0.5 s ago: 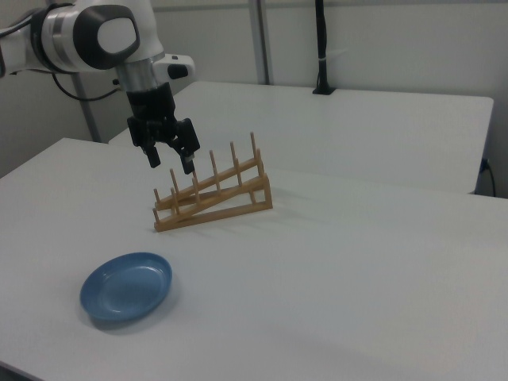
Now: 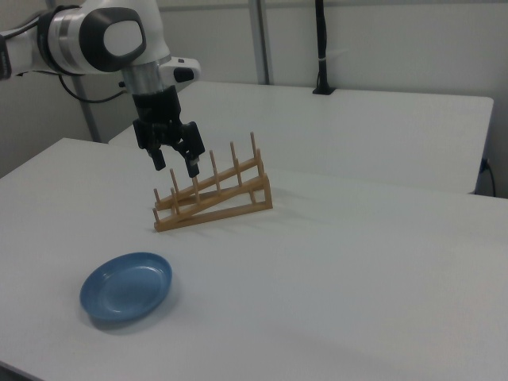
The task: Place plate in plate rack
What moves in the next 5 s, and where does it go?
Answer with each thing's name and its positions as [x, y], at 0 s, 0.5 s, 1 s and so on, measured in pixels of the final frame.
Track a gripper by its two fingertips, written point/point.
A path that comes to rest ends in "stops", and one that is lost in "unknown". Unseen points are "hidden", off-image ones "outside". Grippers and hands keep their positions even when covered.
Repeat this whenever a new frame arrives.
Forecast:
blue plate: [126, 287] [126, 287] [126, 287] [126, 287] [126, 284] [128, 276] [150, 223] [171, 171] [192, 125] [201, 130] [206, 131]
gripper: [195, 175]/[164, 169] [202, 175]/[169, 171] [229, 211]/[190, 211] [198, 253]/[159, 255] [174, 278]/[160, 280] [172, 274]/[168, 274] [175, 218]/[173, 219] [184, 150]/[182, 150] [207, 120]/[206, 120] [215, 120]/[214, 120] [214, 128]/[213, 128]

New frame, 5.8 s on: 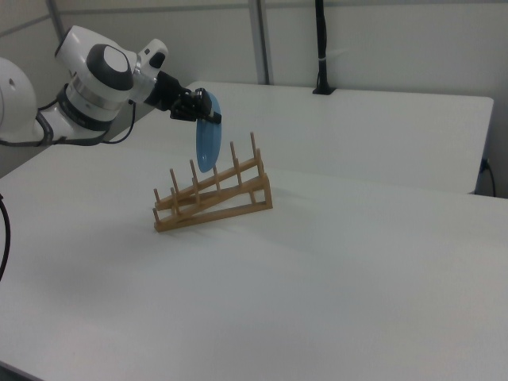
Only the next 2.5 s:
blue plate: [209, 131] [209, 146] [210, 161] stops
gripper: [220, 120]/[219, 120] [222, 139]/[221, 140] [223, 140]/[216, 144] [212, 115]/[192, 123] [187, 129]/[165, 123] [184, 153]/[152, 146]

